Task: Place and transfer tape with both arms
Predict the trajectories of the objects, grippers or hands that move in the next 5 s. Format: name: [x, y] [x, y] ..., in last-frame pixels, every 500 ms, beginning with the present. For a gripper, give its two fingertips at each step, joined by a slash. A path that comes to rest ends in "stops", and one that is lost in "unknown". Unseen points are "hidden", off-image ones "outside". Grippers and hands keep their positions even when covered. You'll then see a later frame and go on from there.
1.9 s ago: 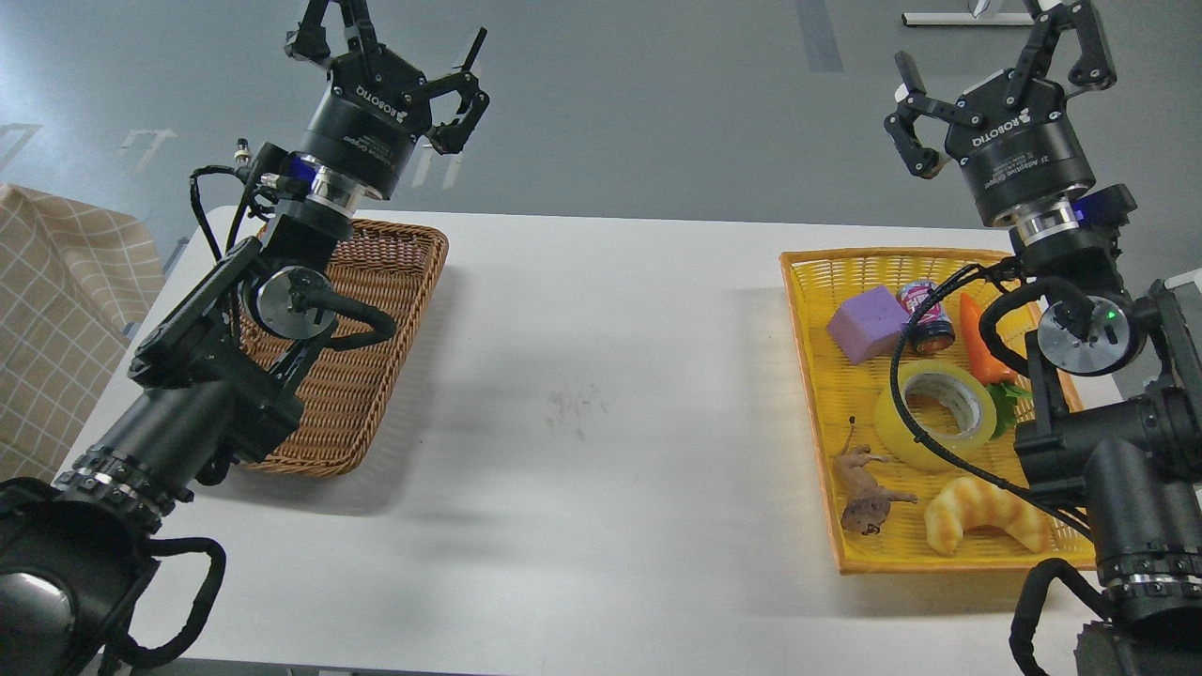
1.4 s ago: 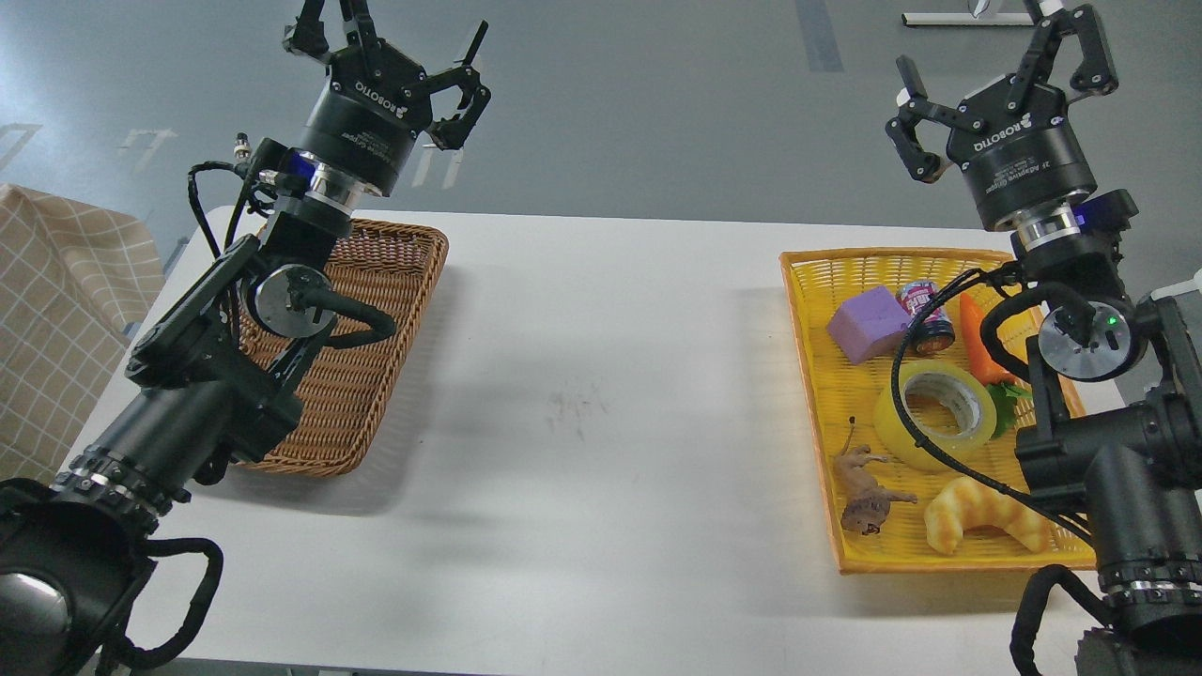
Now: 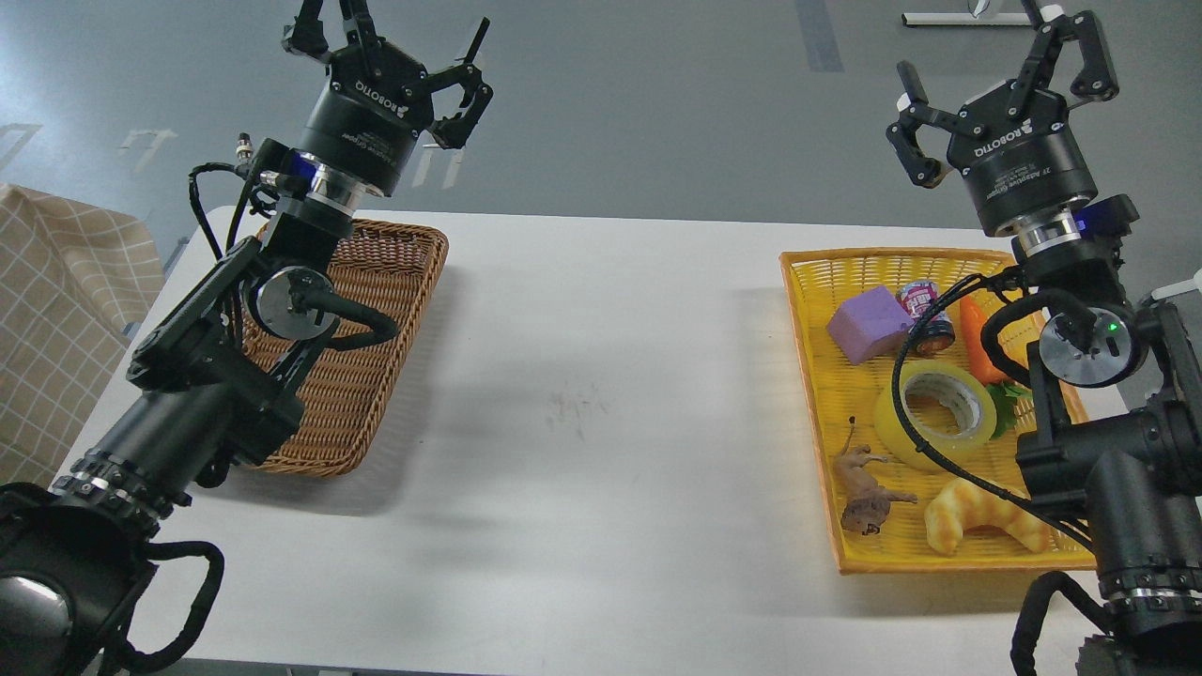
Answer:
yellow tape roll: [935, 415] [935, 415] [935, 415] [935, 415] [935, 415] [935, 415] [935, 415] [935, 415] [935, 415] [931, 400] [911, 318]
robot's right gripper: outside/[914, 56] outside/[912, 66] [1015, 1]/[908, 72] [942, 76]/[893, 163] [905, 183]/[932, 237] [961, 278]/[1030, 297] [969, 360]/[1044, 364] [951, 392]/[1008, 395] [956, 410]/[987, 412] [967, 403]/[967, 403] [963, 313]/[963, 313]

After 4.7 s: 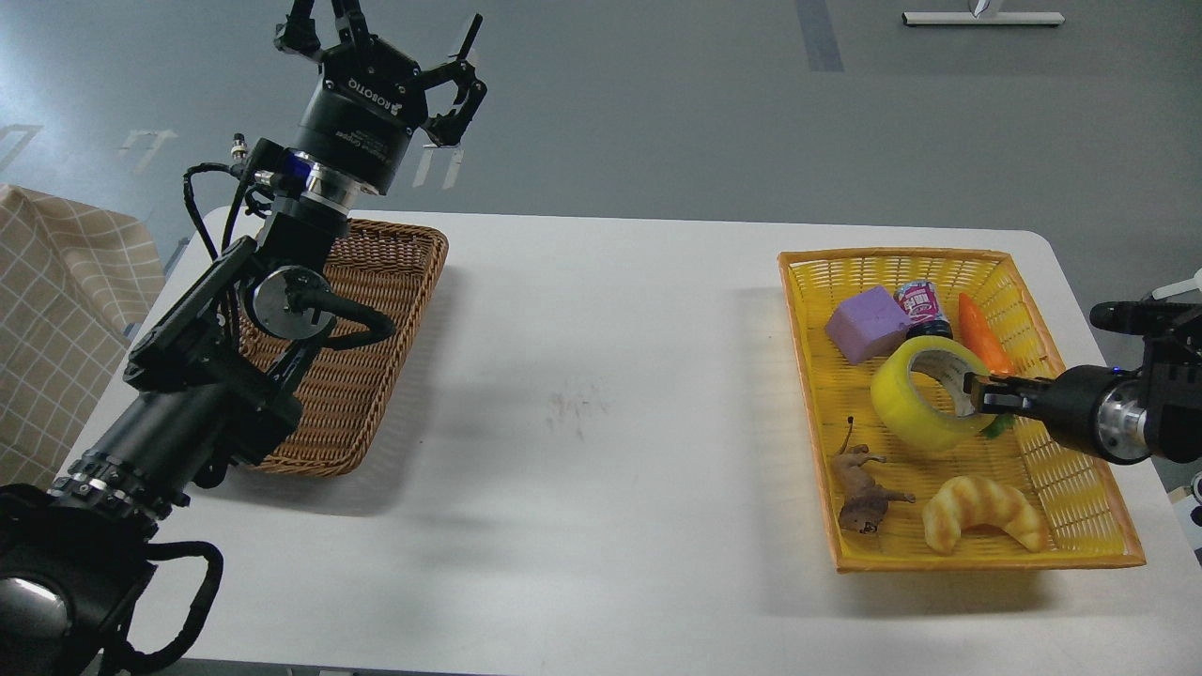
yellow tape roll: [930, 392] [898, 263] [754, 283] [662, 332] [643, 361] [634, 381] [633, 388] [635, 394] stops
robot's right gripper: [973, 381]/[973, 381] [947, 255]/[947, 255] [799, 265]/[799, 265] [693, 314]/[693, 314] [675, 344]/[675, 344] [663, 359]/[663, 359] [662, 365]/[662, 365] [649, 376]/[676, 365] [632, 372]/[696, 349] [681, 211]/[748, 212] outside/[890, 36]

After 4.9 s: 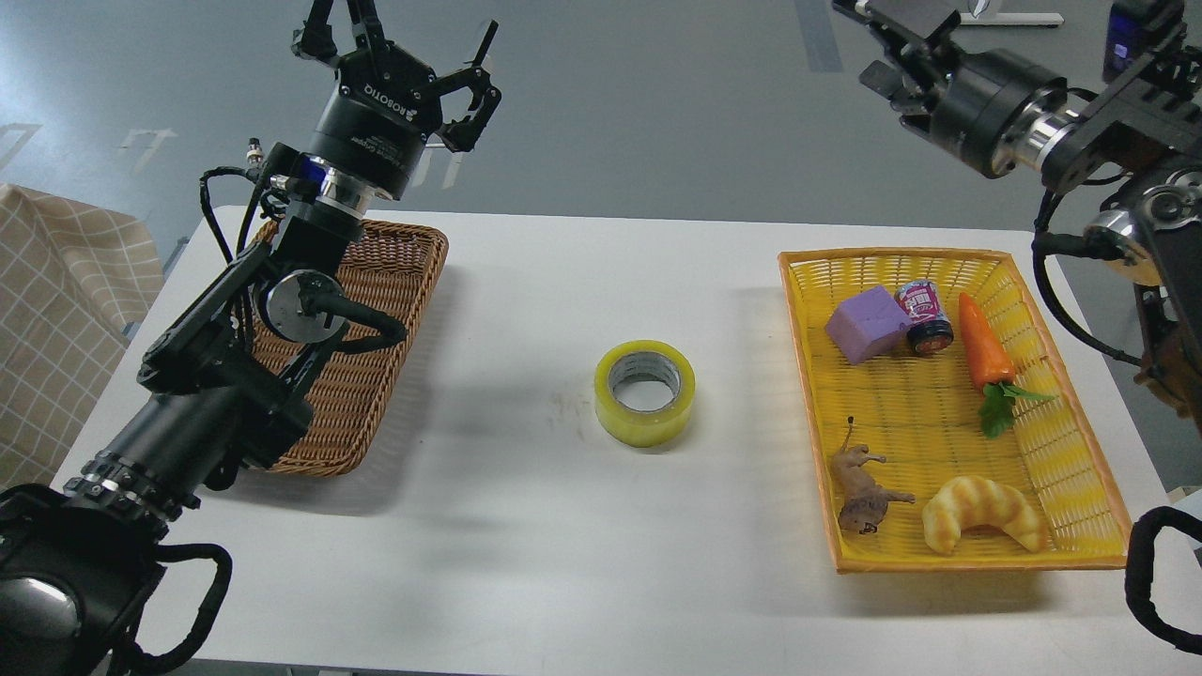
robot's left gripper: outside/[481, 19] outside/[476, 15] outside/[483, 22] outside/[457, 6] outside/[499, 26] [535, 4]/[518, 57] [567, 72]/[542, 116] [592, 201]/[540, 201] [597, 258]/[541, 218] [679, 326]/[628, 270] [686, 343]/[635, 291]
robot's right gripper: outside/[862, 66] outside/[967, 5] outside/[924, 23] outside/[936, 22] outside/[937, 32] outside/[945, 36] outside/[951, 39] [1048, 59]/[943, 120] [1043, 90]/[941, 148] [1040, 99]/[940, 156] [1039, 101]/[940, 158]

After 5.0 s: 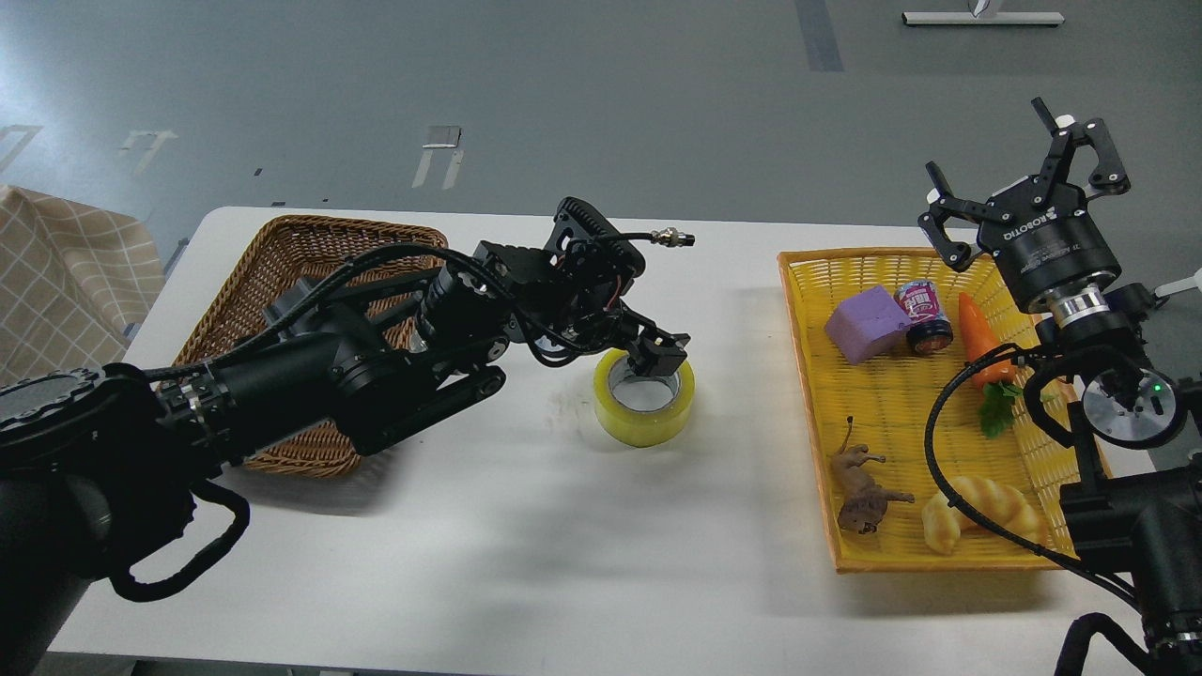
yellow tape roll: [644, 392] [644, 392] [644, 392] [638, 395] [638, 339] [527, 227] [383, 219] [308, 297] [289, 340] stops
robot's left gripper: [685, 342]/[633, 291] [669, 373]/[617, 325] [642, 386]/[590, 343] [618, 371]/[618, 371] [624, 315]/[624, 315] [499, 184]/[499, 184] [343, 191]/[343, 191] [270, 272]/[270, 272] [257, 323]/[257, 323] [284, 322]/[233, 312] [314, 206]/[263, 220]

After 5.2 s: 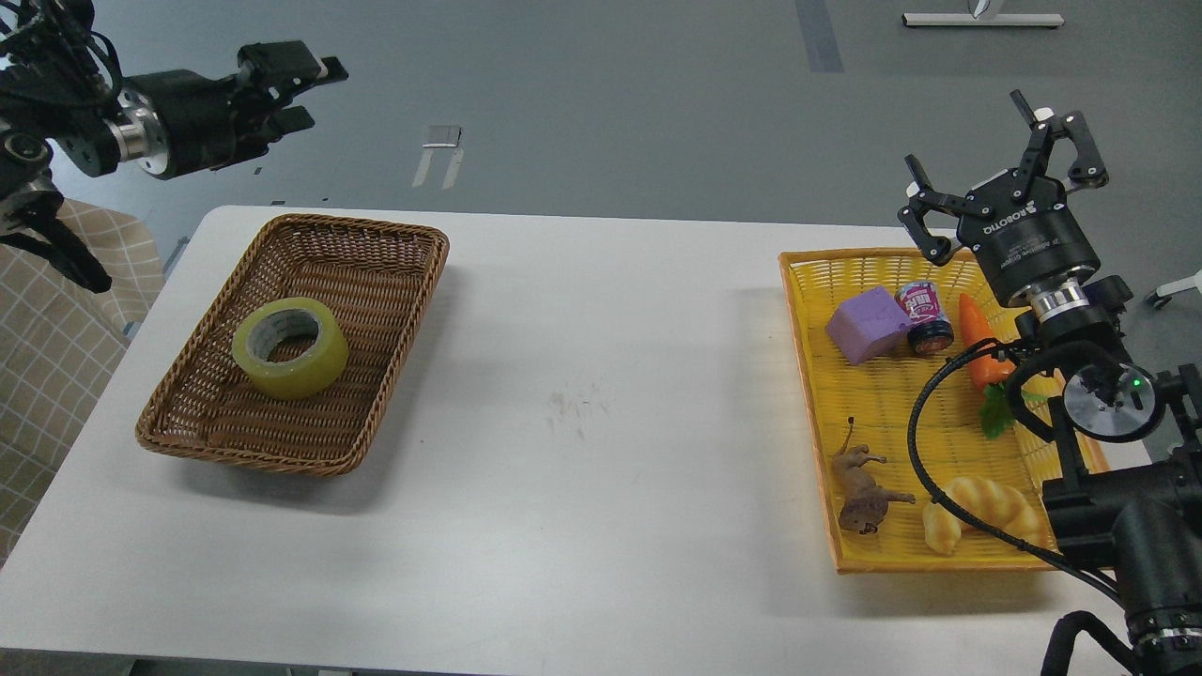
robot's left gripper: [337, 60]/[305, 113] outside/[468, 19] outside/[501, 16] outside outside/[473, 10] outside/[486, 10] outside/[482, 18] outside/[480, 18] outside/[479, 21] outside/[483, 29] outside/[481, 32]
robot's right gripper: [1019, 94]/[920, 151] [1027, 42]/[924, 107] outside/[929, 68] outside/[945, 37] outside/[927, 27] outside/[914, 39] outside/[914, 43] outside/[900, 47] outside/[899, 48] outside/[900, 51] outside/[892, 59]

